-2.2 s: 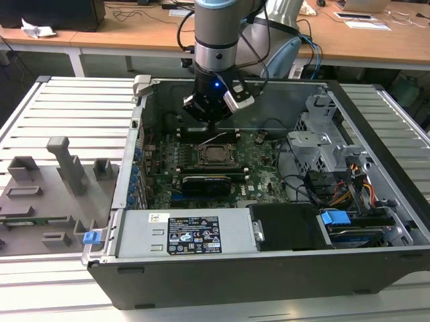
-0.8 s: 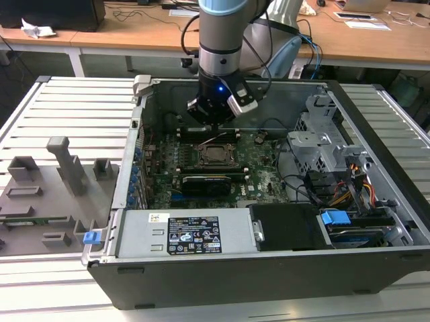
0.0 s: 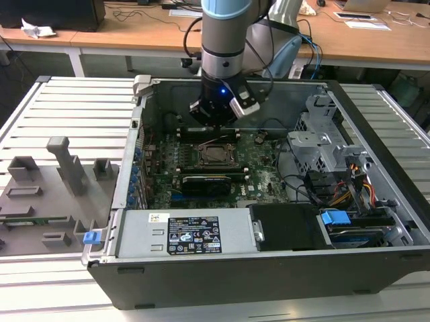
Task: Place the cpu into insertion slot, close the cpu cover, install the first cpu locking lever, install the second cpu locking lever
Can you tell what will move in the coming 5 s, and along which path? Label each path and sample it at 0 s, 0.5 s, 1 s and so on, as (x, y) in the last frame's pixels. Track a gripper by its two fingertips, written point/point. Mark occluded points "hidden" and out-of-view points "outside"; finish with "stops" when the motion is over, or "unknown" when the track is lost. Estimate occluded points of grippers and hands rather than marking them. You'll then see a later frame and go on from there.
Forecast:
gripper: (216, 138)/(216, 138) (218, 138)/(218, 138) (220, 139)/(220, 139) stops

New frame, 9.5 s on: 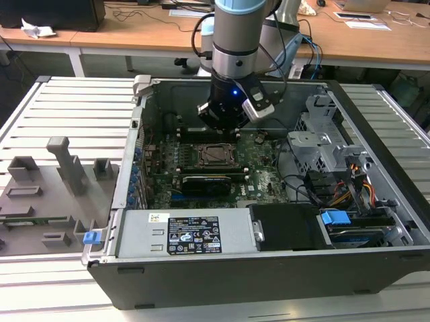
gripper: (225, 141)/(225, 141) (225, 144)/(225, 144) (225, 145)/(225, 145) (226, 148)/(226, 148) (226, 153)/(226, 153) (227, 157)/(227, 157) (227, 160)/(227, 160) (217, 160)/(216, 160) (212, 161)/(212, 161) (210, 161)/(209, 161) (207, 162)/(206, 162)

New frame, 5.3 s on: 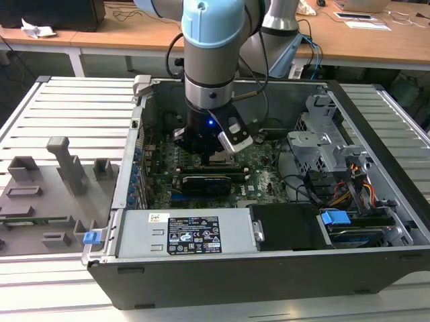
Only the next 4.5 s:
gripper: (206, 163)/(205, 163) (205, 164)/(204, 164) (202, 165)/(202, 165) (201, 165)/(201, 165) (201, 167)/(201, 167) (200, 167)/(200, 167) (199, 166)/(199, 166) (197, 166)/(196, 167) stops

